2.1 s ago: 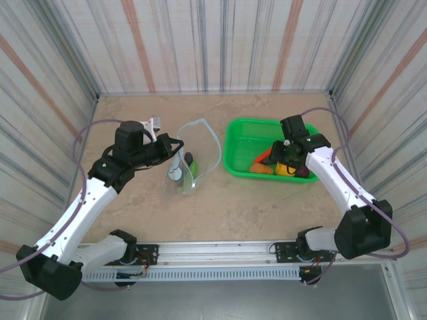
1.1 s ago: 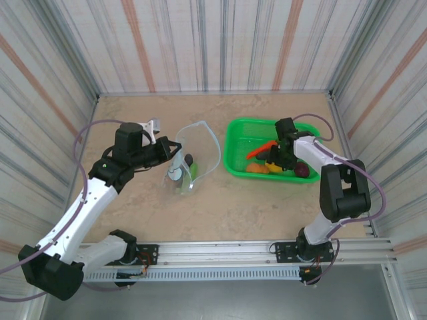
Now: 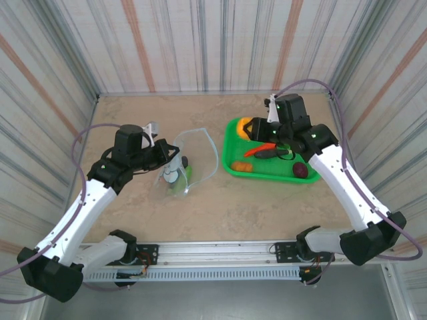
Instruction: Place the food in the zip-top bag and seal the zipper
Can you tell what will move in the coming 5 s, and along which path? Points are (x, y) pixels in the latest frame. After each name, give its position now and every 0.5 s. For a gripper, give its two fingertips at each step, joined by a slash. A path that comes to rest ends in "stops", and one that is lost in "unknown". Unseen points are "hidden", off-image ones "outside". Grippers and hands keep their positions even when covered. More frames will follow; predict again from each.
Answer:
clear zip-top bag: (187, 163) (186, 163) (184, 163) (183, 163) (181, 164) (175, 165) (170, 166) (165, 168) stops
green plastic basket: (272, 150) (272, 150) (272, 150) (272, 150) (272, 150) (269, 151) (256, 159) (239, 170) stops
yellow bell pepper: (246, 129) (207, 145) (192, 165) (187, 174) (183, 177) (178, 178) (172, 180) (168, 182) stops
orange-brown potato: (242, 167) (242, 167) (242, 167) (242, 167) (242, 167) (239, 168) (229, 178) (222, 187) (228, 188) (228, 187) (232, 180)
round purple onion: (300, 170) hidden hidden hidden hidden (298, 171) (286, 177) (270, 184) stops
long dark eggplant: (272, 153) hidden (272, 153) hidden hidden hidden hidden hidden (240, 171) stops
orange carrot: (262, 149) hidden (262, 149) (262, 149) (262, 149) hidden hidden hidden (229, 167) stops
green cucumber: (183, 179) (183, 179) (181, 181) (179, 184) (176, 185) (171, 186) (166, 188) (162, 190) stops
dark oblong vegetable: (179, 170) (179, 170) (177, 172) (175, 173) (173, 173) (168, 174) (162, 176) (157, 178) stops
robot's left gripper: (178, 150)/(178, 150) (178, 149)/(178, 149) (178, 147)/(178, 147) (176, 146)/(176, 146) (171, 147)/(171, 147) (164, 149)/(164, 149) (156, 151)/(156, 151) stops
robot's right gripper: (245, 129)/(258, 130) (201, 147)/(212, 145) (185, 162)/(198, 159) (184, 163)/(200, 158) (214, 135)/(222, 134) (239, 165)/(246, 165) (212, 181)/(219, 181) (212, 171)/(223, 172) (218, 180)/(237, 181) (222, 185)/(240, 184) (223, 184)/(237, 184)

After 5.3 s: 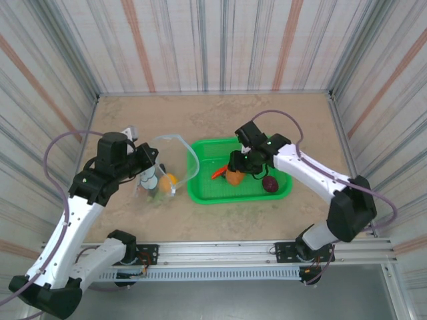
orange-brown potato: (234, 175) (205, 146) (173, 165) (168, 174) (165, 167) (165, 169) stops
round purple onion: (270, 184) (270, 184) (270, 184) (270, 184) (270, 184) (270, 184) (270, 184) (266, 184) (264, 176) (241, 172) (206, 171)
robot's left gripper: (157, 152)/(157, 152) (161, 152)/(161, 152) (159, 149)/(159, 149) (157, 148)/(157, 148) (154, 153)/(154, 153) (159, 152)/(159, 152) (161, 155)/(161, 155) (161, 155)/(161, 155) (161, 155)/(161, 155) (165, 156)/(165, 156) (166, 156)/(166, 156)
robot's right gripper: (229, 168)/(243, 169) (200, 136)/(212, 135) (166, 158)/(180, 155) (160, 157)/(177, 155) (181, 147)/(188, 146) (229, 151)/(241, 152) (256, 175)/(278, 176) (257, 183)/(274, 183) (257, 181)/(270, 181) (233, 156)/(247, 155) (179, 168)/(191, 165)

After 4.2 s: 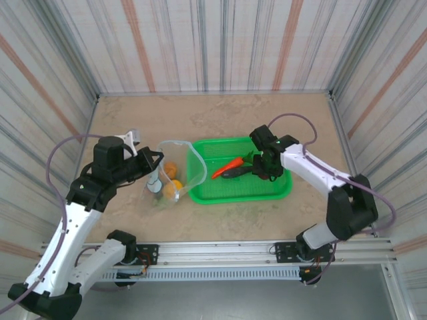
round purple onion: (264, 172) (229, 171) (194, 171) (174, 171) (175, 173) (176, 175) stops
long dark eggplant: (240, 171) (240, 171) (240, 171) (240, 171) (240, 171) (240, 171) (240, 171) (240, 171) (242, 167) (243, 150) (204, 144)
robot's right gripper: (256, 171)/(270, 172) (211, 157)/(225, 155) (170, 169)/(189, 166) (170, 156)/(188, 153) (212, 143)/(230, 144) (243, 160)/(252, 166) (237, 162)/(243, 170) (238, 166)/(244, 175) (242, 167)/(245, 172) (247, 145)/(251, 150) (195, 132)/(201, 131)

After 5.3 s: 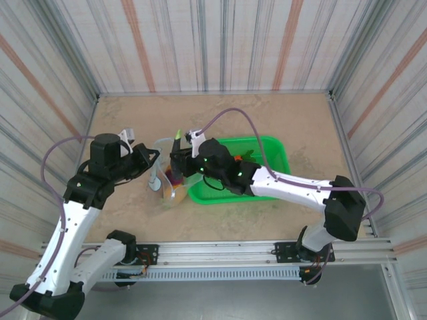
yellow bell pepper: (173, 192) (169, 187) (168, 187) (165, 189) (165, 189) (165, 189) (165, 189) (165, 189) (165, 190) (165, 190) (164, 186)
long dark eggplant: (176, 154) (168, 174) (175, 173) (177, 177) (177, 176) (177, 176) (177, 176) (178, 176) (180, 176) (183, 176) hidden
orange carrot: (226, 165) (226, 165) (226, 165) (226, 165) (226, 165) (226, 165) (227, 165) (230, 158) (218, 145) (188, 143) (165, 158)
robot's right gripper: (172, 154)/(178, 152) (158, 168)/(174, 160) (167, 162)/(181, 157) (186, 155)/(197, 152) (233, 151)/(244, 158) (232, 155)/(241, 166) (233, 156)/(238, 162) (241, 146)/(245, 152) (228, 127)/(234, 130) (187, 132)/(194, 132) (167, 145)/(173, 145)

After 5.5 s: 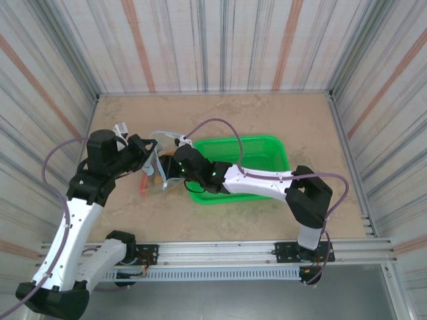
clear zip-top bag: (164, 165) (166, 170) (165, 171) (165, 171) (168, 172) (169, 173) (170, 173) (175, 170) (187, 178) (192, 169) (197, 166)
green plastic basket: (240, 169) (240, 169) (240, 169) (240, 169) (235, 139) (231, 122) stops
yellow bell pepper: (162, 180) (164, 189) (162, 189) (163, 189) (164, 190) (165, 191) (167, 190) (169, 185) (183, 193) (187, 180) (191, 176)
orange-brown potato: (167, 160) (165, 166) (161, 167) (162, 167) (165, 167) (166, 167) (168, 168) hidden hidden hidden hidden
round purple onion: hidden (169, 172) (166, 173) (169, 173) (172, 174) (173, 174) (176, 175) hidden (206, 185) (208, 176) (213, 175)
long dark eggplant: hidden (181, 171) (177, 171) (179, 173) (182, 174) (183, 175) (185, 176) hidden (195, 178) (200, 166) (205, 163)
orange carrot: (146, 175) (149, 192) (147, 195) (147, 195) (149, 196) (150, 196) (152, 195) (159, 186) (170, 200) (169, 182) (171, 174)
green cucumber: hidden (166, 197) (164, 198) (164, 199) (165, 200) (166, 200) (167, 199) (169, 193) (186, 205) (184, 194) (184, 189)
robot's left gripper: (155, 142)/(155, 142) (149, 148)/(149, 148) (147, 152)/(147, 152) (150, 153)/(150, 152) (153, 157)/(153, 157) (157, 157)/(157, 157) (164, 154)/(164, 154) (179, 148)/(179, 147) (177, 133)/(191, 132) (171, 120)/(188, 125) (179, 130)/(192, 145)
robot's right gripper: (156, 161)/(172, 162) (170, 147)/(183, 147) (215, 155)/(222, 154) (236, 215)/(242, 211) (237, 179)/(246, 177) (210, 148)/(220, 146) (197, 185)/(198, 174) (183, 187)/(183, 187) (186, 172)/(186, 172) (195, 155)/(195, 155) (202, 152)/(202, 152)

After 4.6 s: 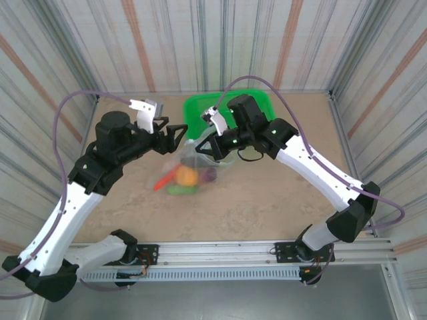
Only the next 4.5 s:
clear zip-top bag: (193, 166) (198, 166) (203, 166) (204, 167) (204, 167) (204, 168) stops
yellow bell pepper: (187, 176) (192, 176) (197, 175) (198, 176) (200, 176) (200, 178) stops
round purple onion: (209, 174) (214, 175) (219, 176) (220, 175) (221, 177) (221, 179) stops
long dark eggplant: (202, 163) (206, 163) (211, 164) (212, 164) (213, 164) (213, 165) stops
orange carrot: (168, 177) (171, 173) (174, 169) (175, 171) (176, 171) (176, 172) stops
green cucumber: (182, 190) (185, 188) (187, 187) (189, 188) (190, 189) (189, 190) (189, 192) stops
robot's left gripper: (168, 120)/(186, 127) (183, 132)/(195, 147) (194, 146)/(196, 152) (193, 145)/(195, 150) (194, 148)/(196, 152) (194, 147)/(196, 151) (194, 150)/(194, 150) stops
robot's right gripper: (197, 151)/(197, 151) (202, 152)/(202, 152) (202, 152)/(202, 152) (202, 152)/(202, 152) (202, 152)/(202, 152) (200, 154)/(200, 154) (202, 151)/(205, 146) (201, 151)/(200, 144) (195, 151)/(194, 144) (194, 149)/(193, 147)

